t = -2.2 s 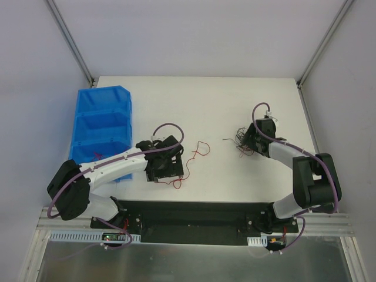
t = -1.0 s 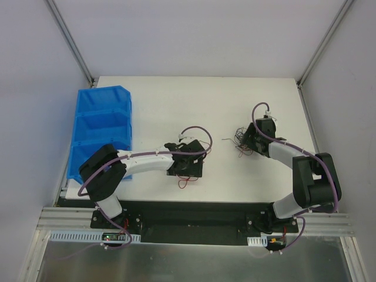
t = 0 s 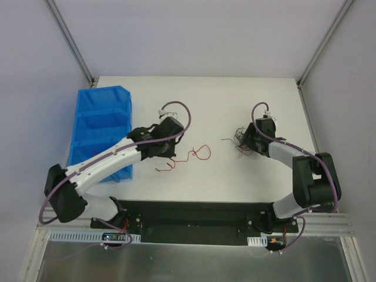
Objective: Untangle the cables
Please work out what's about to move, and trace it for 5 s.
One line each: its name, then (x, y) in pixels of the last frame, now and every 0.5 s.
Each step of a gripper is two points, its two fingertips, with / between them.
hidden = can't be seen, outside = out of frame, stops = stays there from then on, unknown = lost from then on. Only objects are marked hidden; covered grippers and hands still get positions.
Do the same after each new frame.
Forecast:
red cable: (186, 157) (127, 153) (112, 150) (113, 160) (111, 160) stops
thin red cable: (244, 149) (244, 149) (244, 149) (240, 147) (238, 147) (235, 147) (210, 158) hidden (203, 161) stops
black cable: (240, 139) (240, 139) (240, 139) (237, 138) (234, 138) (231, 139) (202, 152) (197, 156) stops
black cable: (241, 139) (241, 139) (241, 139) (238, 138) (235, 138) (232, 139) (203, 152) hidden hidden hidden hidden
dark brown cable: (240, 141) (240, 141) (240, 141) (237, 140) (234, 140) (231, 140) (202, 154) (194, 157) stops
robot's left gripper: (170, 152)/(170, 152) (120, 128)/(120, 128) (82, 119)/(82, 119) (101, 153)/(101, 153) (93, 159)/(107, 150) (108, 147)/(125, 137) (156, 159)/(170, 157) (195, 169)/(201, 170) (204, 172)/(212, 172) (207, 171)/(208, 171) (204, 168)/(204, 168)
robot's right gripper: (242, 141)/(254, 147) (242, 141)/(253, 147) (241, 141)/(253, 147) (238, 140)/(250, 146) (238, 140)/(250, 145) (232, 140)/(244, 145) (197, 155)/(208, 151) (205, 144)/(217, 141) (227, 140)/(238, 142) (226, 140)/(237, 142) (201, 148)/(212, 145)

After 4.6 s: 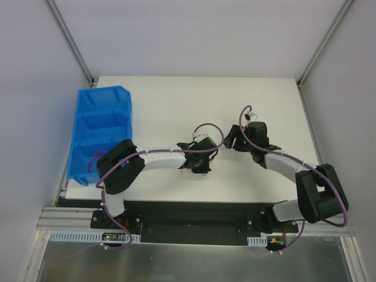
thin red cable: (203, 161) (204, 159) (199, 145) (155, 135) (166, 132) (180, 126) (142, 87) (196, 111) (191, 162) (187, 178) (185, 178)
black cable: (197, 156) (197, 156) (202, 154) (161, 158) (164, 157) (197, 154) (231, 140) (231, 142) stops
black cable: hidden hidden (203, 154) (164, 159) (165, 159) (197, 156) (233, 140) (233, 145) stops
dark brown cable: (194, 157) (194, 157) (202, 155) (159, 157) (162, 156) (197, 155) (234, 142) (234, 147) stops
robot's left gripper: (206, 172)/(207, 172) (204, 166)/(204, 166) (191, 143)/(191, 143) (155, 116)/(156, 116) (180, 116)/(180, 116) (191, 111)/(191, 111) (121, 76)/(121, 76) (173, 118)/(174, 118) (178, 152)/(178, 152) (182, 165)/(194, 170) (180, 170)/(195, 180)
robot's right gripper: (223, 141)/(234, 143) (197, 149)/(208, 146) (212, 147)/(221, 146) (228, 143)/(242, 144) (181, 156)/(192, 148) (186, 133)/(196, 132) (234, 139)/(248, 142) (229, 143)/(244, 145) stops

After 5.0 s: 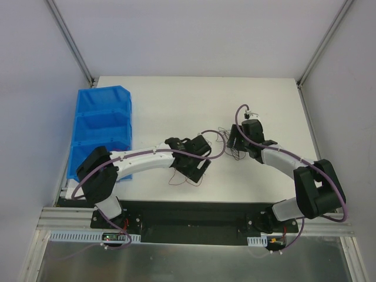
thin red cable: (186, 177) (174, 177) (151, 137) (129, 164) (117, 160) (113, 159) stops
black cable: (230, 143) (230, 143) (230, 143) (230, 143) (230, 143) (230, 143) (230, 143) (230, 143) (230, 143) (215, 146) (211, 142)
black cable: (233, 146) (233, 146) (233, 146) (233, 146) (233, 146) (233, 146) (233, 146) (233, 146) (233, 146) (215, 147) (214, 144)
dark brown cable: (234, 148) (234, 148) (234, 148) (234, 148) (234, 148) (234, 148) (234, 148) (234, 148) (234, 148) (215, 148) (206, 145)
robot's left gripper: (180, 169)/(195, 180) (181, 168)/(181, 169) (148, 137)/(148, 137) (111, 124)/(111, 124) (88, 130)/(88, 130) (102, 158)/(103, 158) (93, 161)/(110, 149) (93, 152)/(113, 139) (99, 149)/(114, 139) (154, 154)/(169, 151) (176, 157)/(187, 156)
robot's right gripper: (229, 142)/(243, 144) (228, 142)/(242, 145) (228, 142)/(241, 145) (227, 143)/(241, 146) (227, 143)/(241, 146) (226, 143)/(240, 146) (226, 143)/(239, 146) (226, 143)/(239, 146) (226, 143)/(239, 146) (211, 146)/(223, 147) (207, 142)/(220, 140)

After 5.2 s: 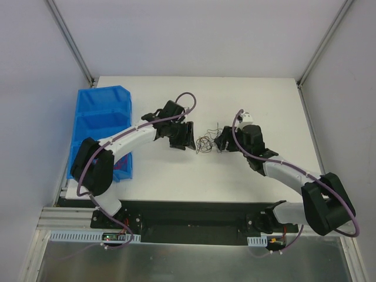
black cable: (213, 139) (214, 139) (214, 139) (216, 140) (218, 142) (211, 136) (196, 126) (194, 131) (184, 121) (161, 100) (144, 102)
black cable: (217, 142) (219, 142) (219, 142) (220, 145) (222, 148) (220, 152) (214, 156) (206, 158) (207, 157) (220, 155) (238, 154)
dark brown cable: (204, 144) (204, 144) (204, 144) (209, 149) (215, 154) (206, 155) (187, 153) (187, 155) (195, 157) (218, 156) (235, 156)
robot's left gripper: (187, 148)/(195, 148) (193, 141)/(203, 141) (209, 130)/(214, 129) (211, 139)/(211, 139) (223, 140)/(223, 140) (189, 105)/(189, 105) (190, 112)/(190, 112) (192, 121)/(192, 121) (195, 122)/(195, 122) (122, 96)/(122, 96) (143, 102)/(143, 102)
robot's right gripper: (215, 140)/(227, 139) (218, 140)/(229, 141) (218, 140)/(228, 141) (217, 141)/(228, 142) (216, 140)/(226, 141) (235, 144)/(239, 145) (219, 137)/(234, 136) (195, 152)/(204, 145) (185, 140)/(191, 137) (227, 146)/(233, 146) (226, 138)/(239, 139)

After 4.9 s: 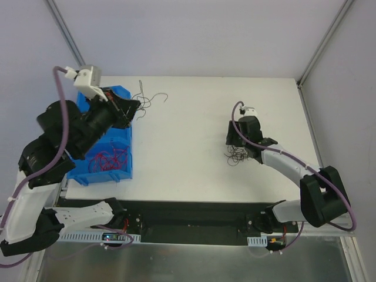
black cable: (146, 100) (132, 113) (118, 125) (109, 133) stops
black cable: (238, 154) (237, 155) (236, 155) (236, 156) (236, 154) (227, 153) (209, 155) (206, 154) (206, 155) (201, 149) (194, 131)
dark brown cable: (235, 156) (234, 156) (234, 157) (233, 157) (234, 157) (227, 158) (211, 159) (204, 156) (205, 157) (204, 156) (203, 151)
robot's left gripper: (140, 100)/(141, 100) (134, 110)/(135, 110) (118, 111)/(118, 111) (108, 121)/(109, 121) (100, 128)/(117, 119) (131, 124)/(148, 119) (169, 155)/(183, 154) (193, 159)/(197, 159) (196, 166)/(196, 166) (197, 141)/(197, 141) (190, 122)/(190, 122)
robot's right gripper: (228, 137)/(240, 138) (220, 145)/(233, 145) (217, 143)/(230, 143) (216, 143)/(229, 144) (221, 141)/(234, 142) (221, 144)/(232, 146) (199, 145)/(209, 142) (204, 142)/(214, 140) (203, 143)/(213, 141) (193, 149)/(203, 145) (207, 146)/(218, 146)

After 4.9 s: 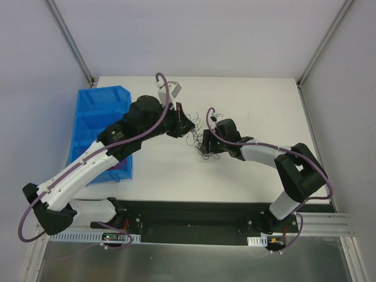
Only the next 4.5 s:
black cable: (196, 130) (181, 136) (173, 143) (191, 157) (195, 157) (212, 142) (221, 142) (232, 154) (223, 152) (222, 151)
dark brown cable: (206, 150) (185, 161) (168, 171) (170, 171) (170, 171) (175, 169) (189, 164) (198, 162) stops
robot's left gripper: (195, 125)/(195, 125) (144, 116)/(145, 116) (183, 131)/(183, 131) (199, 144)/(199, 144) (207, 147)/(207, 147) (207, 145)/(207, 145) (173, 125)/(173, 125) (178, 123)/(183, 126) (192, 143)/(204, 147) (193, 145)/(205, 148)
robot's right gripper: (201, 148)/(212, 147) (240, 141)/(251, 145) (211, 141)/(223, 140) (198, 148)/(202, 142) (192, 145)/(197, 142) (218, 139)/(218, 139) (234, 139)/(236, 139) (224, 139)/(230, 140) (209, 138)/(215, 137) (211, 141)/(216, 141)

